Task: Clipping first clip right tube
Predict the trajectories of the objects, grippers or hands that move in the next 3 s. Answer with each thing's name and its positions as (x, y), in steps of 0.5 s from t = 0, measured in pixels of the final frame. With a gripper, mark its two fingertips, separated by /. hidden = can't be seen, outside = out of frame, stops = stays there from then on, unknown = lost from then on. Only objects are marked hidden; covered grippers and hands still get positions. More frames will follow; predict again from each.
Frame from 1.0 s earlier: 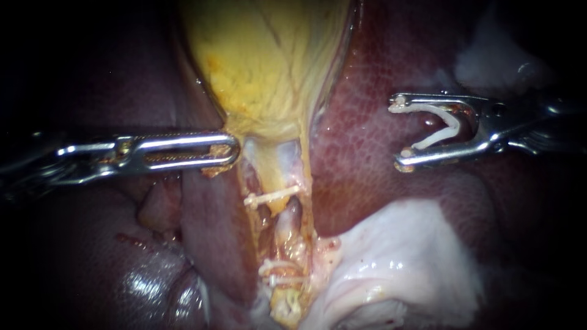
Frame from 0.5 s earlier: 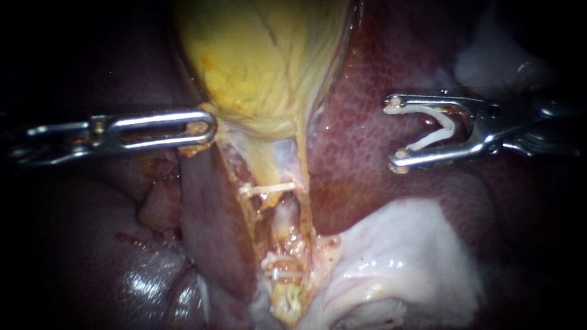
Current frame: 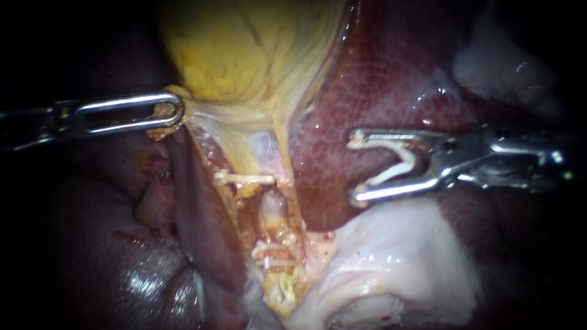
white surgical clip: (386, 166) (320, 227) (315, 222) (310, 217) (305, 223) (301, 252) (300, 250)
right gripper: (350, 137)/(352, 199) (296, 205)/(297, 254) (291, 202)/(291, 249) (285, 199)/(284, 244) (281, 204)/(282, 252) (279, 236)/(278, 278) (278, 248)/(276, 263)

